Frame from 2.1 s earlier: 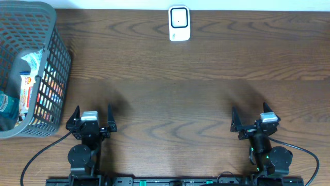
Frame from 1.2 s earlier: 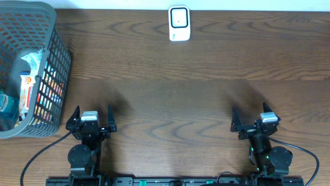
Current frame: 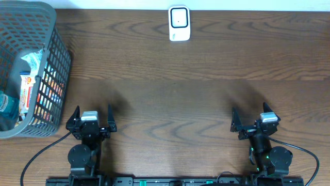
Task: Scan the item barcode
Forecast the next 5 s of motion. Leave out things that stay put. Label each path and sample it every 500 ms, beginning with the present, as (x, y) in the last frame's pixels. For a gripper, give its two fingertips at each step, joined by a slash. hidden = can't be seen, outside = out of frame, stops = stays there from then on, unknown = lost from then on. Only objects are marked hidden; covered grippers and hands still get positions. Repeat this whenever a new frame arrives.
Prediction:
robot's left gripper: (80, 107)/(108, 106) (86, 106)/(113, 106) (97, 109)/(122, 111) (97, 102)/(122, 103) (105, 99)/(129, 102) (105, 97)/(128, 98) (91, 82)/(118, 80) (82, 78)/(110, 75) (74, 75)/(104, 70) (70, 72)/(101, 66) (47, 70)/(81, 58)

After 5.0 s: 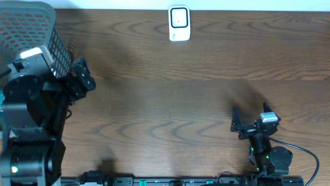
robot's left gripper: (48, 70)/(82, 58) (48, 74)/(80, 60) (14, 63)/(46, 39) outside outside outside outside outside outside outside outside

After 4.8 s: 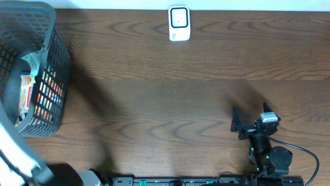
blue mouthwash bottle: hidden (26, 34) (117, 61) (157, 78) (183, 87) (188, 85) (191, 82) stops
robot's left gripper: outside outside/(11, 27) (100, 58)/(118, 50) (153, 70)/(172, 71) (183, 70)/(200, 76) (180, 76)/(196, 81) (185, 69)/(201, 75) (185, 70)/(201, 76) (181, 59)/(206, 68) (67, 27)/(101, 13) outside

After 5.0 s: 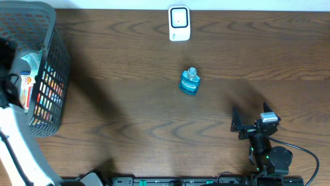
small orange packet: (51, 93) (51, 93) (51, 93) (49, 93) (69, 89) (105, 83) (137, 81) (161, 94) (166, 97) stops
robot's left gripper: outside (36, 93)/(38, 68) (43, 99)/(44, 74) (50, 97)/(51, 91) (24, 68)/(24, 67) (36, 54)/(37, 53) (134, 85)/(135, 84) (157, 97)/(163, 91) (143, 83)/(162, 66) (1, 62)/(16, 28) outside

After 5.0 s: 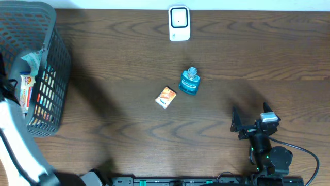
cream snack bag with blue edges: (36, 99) (36, 99) (36, 99) (36, 99) (32, 96) (23, 56) (41, 43) (99, 70) (145, 91) stops
pale teal wipes pack: (36, 63) (36, 63) (36, 63) (36, 63) (31, 61) (30, 64) (29, 66) (29, 66) (29, 66) hidden (29, 66)
robot's left gripper: outside (2, 98)/(17, 76) (13, 107)/(36, 92) (20, 104)/(44, 93) (32, 98)/(34, 97) outside (82, 45)/(83, 45) (135, 78)/(136, 78) (134, 88)/(150, 86) (84, 24)/(123, 30) outside

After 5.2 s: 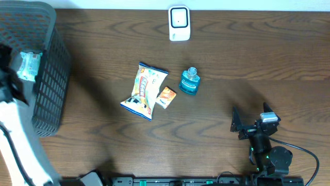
robot's left gripper: outside (15, 87)/(21, 63) (15, 79)/(22, 56) (4, 72)/(16, 51) (16, 80)/(28, 61) (27, 68)/(27, 68) outside outside (21, 78)/(35, 60) (23, 77)/(39, 60) (31, 72)/(34, 68)

